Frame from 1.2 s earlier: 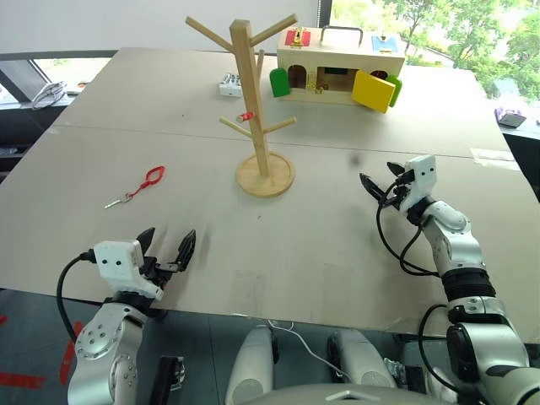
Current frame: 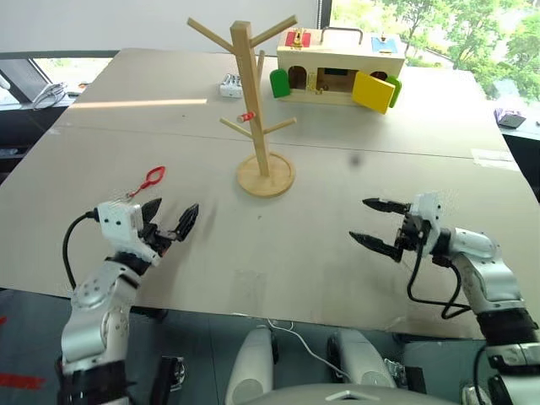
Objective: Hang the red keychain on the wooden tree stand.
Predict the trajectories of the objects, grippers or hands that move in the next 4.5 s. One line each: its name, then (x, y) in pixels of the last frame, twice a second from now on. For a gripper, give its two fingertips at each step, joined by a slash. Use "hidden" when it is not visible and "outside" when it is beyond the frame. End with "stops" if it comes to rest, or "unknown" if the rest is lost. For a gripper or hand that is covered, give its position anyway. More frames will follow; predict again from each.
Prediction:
red keychain: (140, 186) (140, 186) (140, 186) (141, 186) (144, 185) (181, 172) (233, 145) (239, 133) (253, 140) (264, 140)
left gripper: (161, 198)/(198, 203) (133, 180)/(167, 186) (133, 177)/(166, 184) (140, 183)/(161, 189) (149, 183)/(153, 186) (182, 168)/(185, 170) (231, 141)/(236, 144) (241, 133)/(246, 135) (251, 140)/(261, 145) (251, 137)/(279, 150)
right gripper: (349, 232)/(362, 201) (345, 240)/(356, 205) (342, 237)/(356, 202) (343, 236)/(357, 201) (343, 236)/(356, 200) (353, 218)/(368, 179) (378, 183)/(392, 141) (391, 170)/(405, 127) stops

